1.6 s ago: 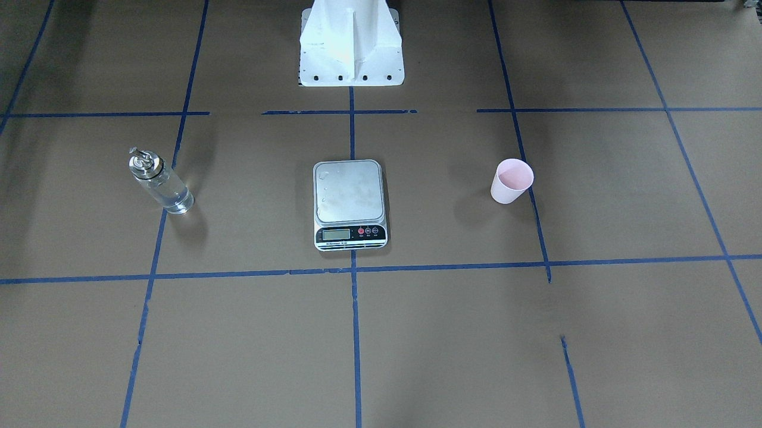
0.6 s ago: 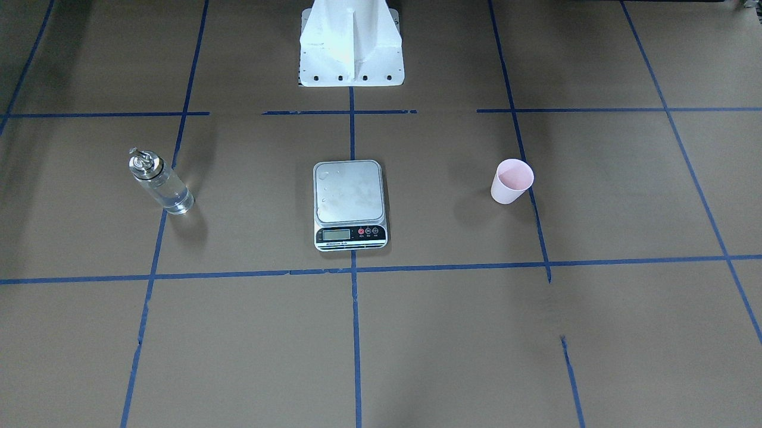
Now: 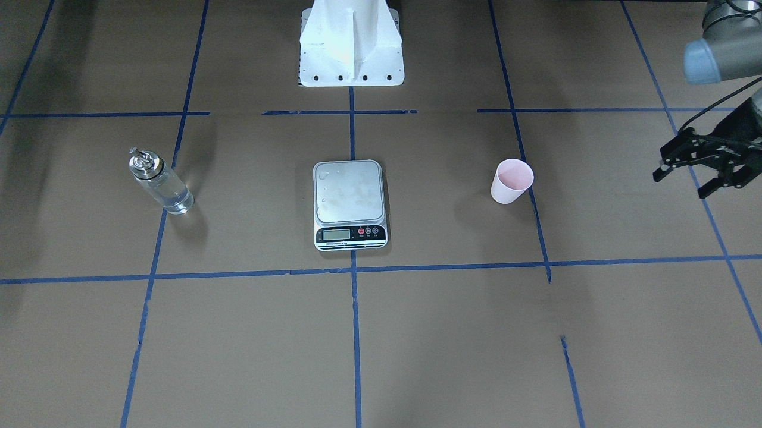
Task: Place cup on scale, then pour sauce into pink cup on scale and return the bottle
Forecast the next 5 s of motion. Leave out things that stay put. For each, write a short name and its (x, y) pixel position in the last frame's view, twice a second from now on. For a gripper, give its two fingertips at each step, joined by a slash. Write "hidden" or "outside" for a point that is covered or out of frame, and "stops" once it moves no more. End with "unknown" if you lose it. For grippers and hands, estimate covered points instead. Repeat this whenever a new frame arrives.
pink cup: (511, 181) (511, 181) (511, 181) (502, 178) (490, 175) (461, 174) (406, 177) (353, 179) (343, 176) stops
robot's left gripper: (699, 195)/(657, 179) (593, 183)/(556, 175) (557, 179)/(520, 173) (549, 179)/(515, 174) (527, 178)/(522, 177) (471, 163)/(469, 163) (401, 170)/(400, 170) (371, 174)/(369, 174) (360, 172)/(359, 172) (359, 170)/(357, 170) (366, 170)/(355, 171)

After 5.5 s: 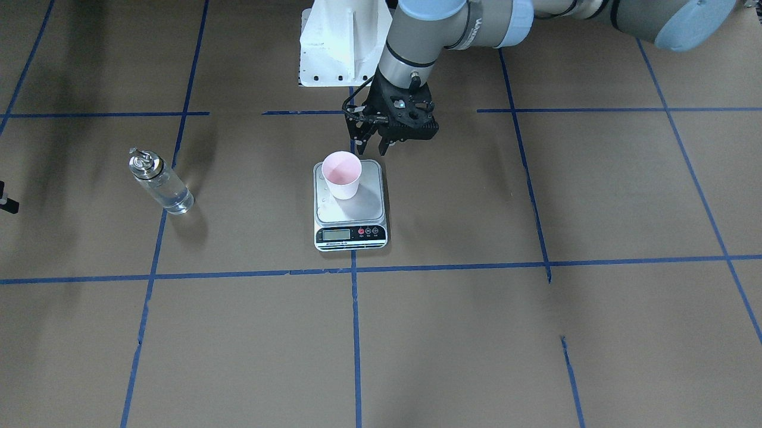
robot's left gripper: (379, 153)/(359, 152) (401, 162)/(380, 161) (421, 175)/(400, 175) (426, 183)/(405, 183) (426, 185)/(405, 185) (442, 191)/(420, 191) (447, 193)/(425, 193) stops
robot's right gripper: (19, 209)/outside (98, 189)/(61, 209) (140, 155)/(105, 175) (170, 152)/(132, 169) (174, 157)/(132, 170) (181, 164)/(138, 174) (184, 172)/(142, 181) (186, 175)/(143, 183) (190, 177)/(147, 185) (191, 186)/(148, 194) (188, 194)/(145, 200)

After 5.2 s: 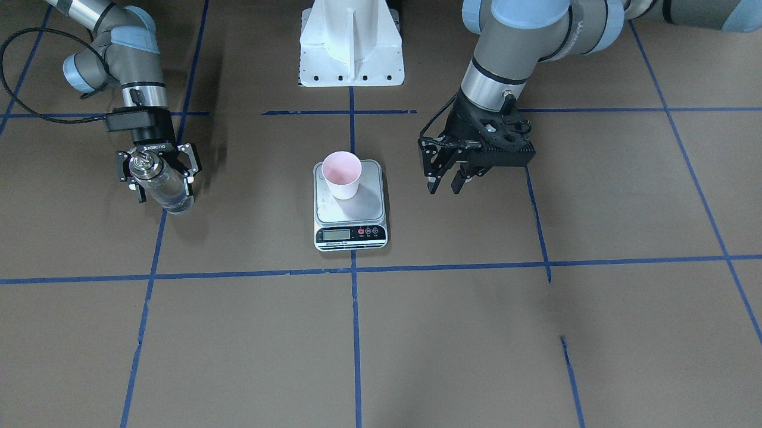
clear bottle with metal spout: (162, 182) (161, 182) (157, 181) (149, 179) (185, 177) (230, 175) (257, 176) (264, 175) stops
robot's left gripper: (453, 191)/(431, 191) (455, 191)/(433, 191) (455, 191)/(433, 190) (454, 187)/(431, 187) (463, 188)/(440, 187) (493, 191)/(470, 190) (519, 195)/(495, 193) (536, 199)/(512, 197) stops
robot's right gripper: (189, 196)/(146, 202) (192, 200)/(150, 205) (187, 206)/(156, 210) (174, 206)/(141, 208) (208, 199)/(173, 200) (249, 202)/(215, 200) (257, 203)/(226, 199) (257, 202)/(231, 196) (259, 198)/(238, 192) (252, 198)/(235, 192) (243, 198)/(231, 190)

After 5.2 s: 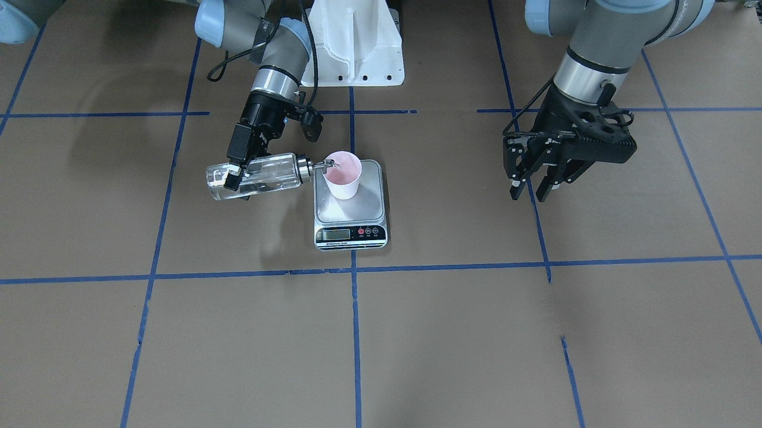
clear bottle with metal spout: (264, 175) (265, 174) (265, 173) (265, 172) (264, 172) (262, 171) (262, 169) (261, 165) (261, 162) (237, 163) (181, 165)
robot's right gripper: (242, 198)/(231, 189) (241, 196)/(234, 187) (239, 195)/(236, 186) (238, 194)/(238, 185) (236, 194)/(237, 185) (235, 193)/(236, 184) (234, 188)/(230, 177) (238, 190)/(224, 179) (258, 189)/(230, 181) (249, 191)/(216, 186) (204, 195)/(172, 192)

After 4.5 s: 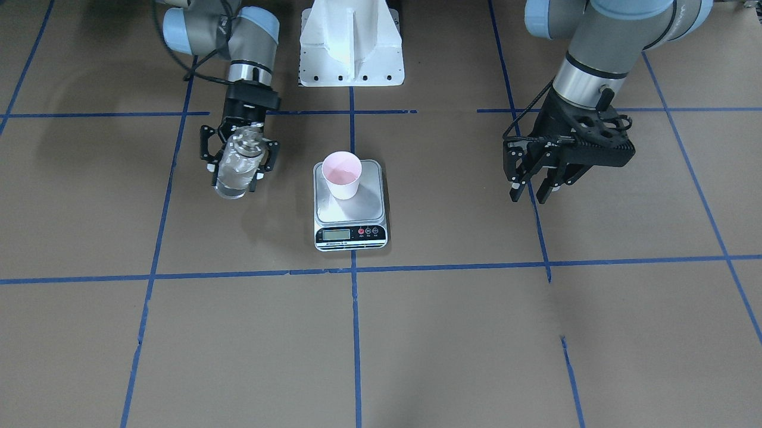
clear bottle with metal spout: (239, 163) (184, 165) (167, 170) (158, 175) (152, 179) (154, 179) (155, 180) stops
robot's right gripper: (250, 191)/(217, 186) (207, 195)/(174, 192) (173, 198)/(141, 196) (174, 204)/(143, 201) (175, 205)/(145, 202) (178, 205)/(148, 202) (179, 205)/(150, 202) (180, 205)/(150, 202) (187, 201)/(145, 197) (193, 194)/(151, 191) (196, 180)/(153, 179)

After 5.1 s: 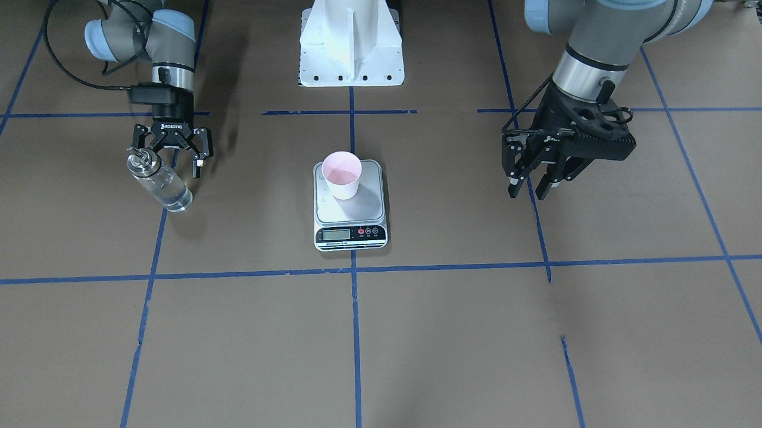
robot's left gripper: (538, 197)/(512, 195) (538, 197)/(512, 195) (541, 198)/(515, 196) (550, 199)/(524, 196) (576, 202)/(551, 197) (667, 214)/(640, 207) outside outside outside outside outside
robot's right gripper: (195, 178)/(153, 177) (184, 162)/(141, 162) (162, 149)/(118, 149) (124, 157)/(79, 160) (61, 179)/(11, 183) outside outside outside outside outside outside

